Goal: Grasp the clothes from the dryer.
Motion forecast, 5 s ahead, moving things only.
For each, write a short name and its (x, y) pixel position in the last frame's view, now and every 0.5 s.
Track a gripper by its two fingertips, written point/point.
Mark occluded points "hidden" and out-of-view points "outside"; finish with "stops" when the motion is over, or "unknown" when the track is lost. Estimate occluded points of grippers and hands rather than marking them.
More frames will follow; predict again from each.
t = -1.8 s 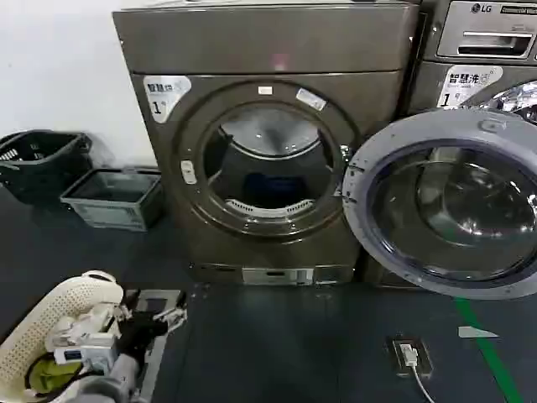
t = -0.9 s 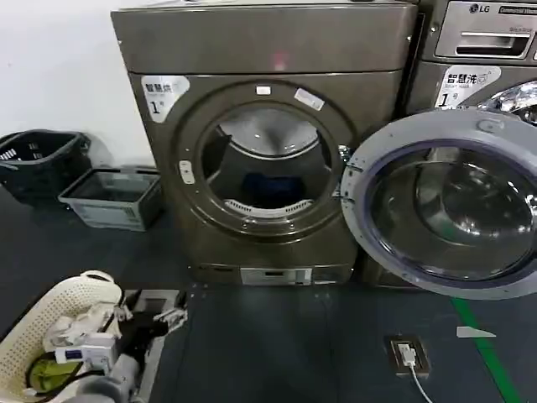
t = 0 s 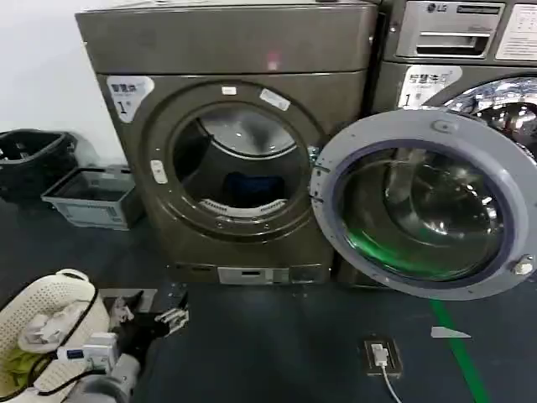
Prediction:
dark blue clothes: (253, 188) (247, 188) (242, 189) (241, 193) (240, 201) (240, 209) (238, 217) (236, 225) (232, 235) (229, 244) hidden

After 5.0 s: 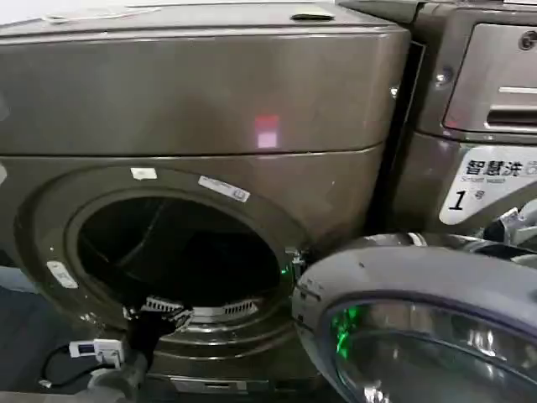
black robot gripper: (149, 290)/(191, 292) (149, 290)/(192, 292) (154, 279)/(196, 281) (159, 267)/(201, 269) (168, 257)/(205, 259) (179, 248)/(212, 251) (189, 246)/(212, 254) (196, 247)/(210, 258) (189, 253)/(202, 268) (186, 256)/(200, 271) (190, 260)/(204, 275)

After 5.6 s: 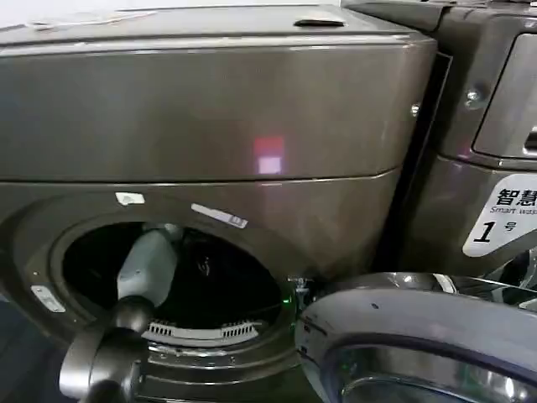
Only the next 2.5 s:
black robot gripper: (194, 264)/(210, 279) (196, 267)/(210, 279) (201, 272)/(206, 276) (199, 269)/(203, 273) stops

